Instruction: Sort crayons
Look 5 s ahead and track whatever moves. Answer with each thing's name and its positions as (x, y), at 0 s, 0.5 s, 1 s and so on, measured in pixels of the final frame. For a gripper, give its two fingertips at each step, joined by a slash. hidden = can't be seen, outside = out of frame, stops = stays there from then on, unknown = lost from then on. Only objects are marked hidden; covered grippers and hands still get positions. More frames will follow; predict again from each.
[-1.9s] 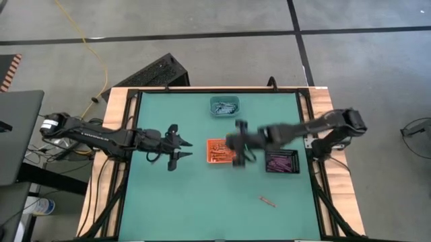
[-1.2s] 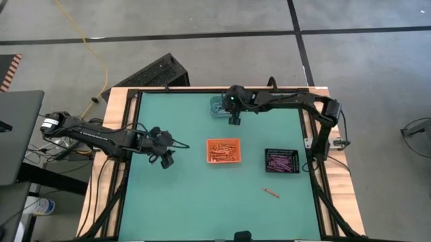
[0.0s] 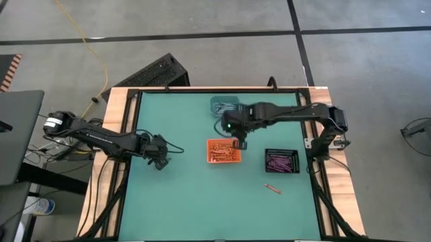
robot's left gripper: (161, 150)/(163, 153) (170, 161)/(171, 166) (168, 164)/(170, 169) (180, 167)/(180, 167) (226, 162)/(226, 163) (273, 161)/(273, 161) (286, 160)/(286, 162) (273, 143)/(271, 149) (212, 115)/(212, 119) (183, 127)/(183, 131) (170, 132)/(171, 136)
robot's right gripper: (234, 132)/(235, 128) (241, 169)/(242, 164) (250, 181)/(252, 177) (261, 191)/(263, 187) (269, 196)/(271, 192) (280, 201)/(283, 198) (282, 199)/(284, 196) (281, 198)/(283, 194) (275, 188)/(277, 185) (272, 187)/(273, 183) (270, 188)/(271, 186)

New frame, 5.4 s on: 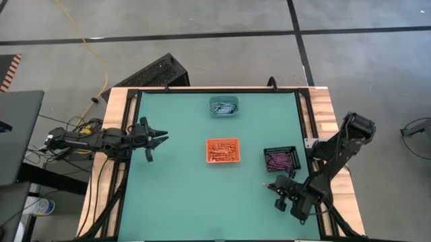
orange crayon: (271, 186) (232, 165) (218, 153) stops
robot's left gripper: (168, 133)/(169, 136) (169, 136)/(169, 139) (169, 137)/(169, 140) (169, 137)/(169, 140) (166, 134)/(167, 138) (166, 134)/(166, 137) (168, 135)/(168, 138) (169, 137)/(169, 140) (171, 143)/(171, 146) stops
robot's right gripper: (268, 185)/(268, 185) (233, 164)/(233, 163) (220, 152)/(220, 152) (221, 144)/(221, 140) (241, 142)/(241, 138) (253, 141)/(253, 138) (261, 140)/(261, 137) (264, 135)/(265, 132) (264, 138)/(264, 135) stops

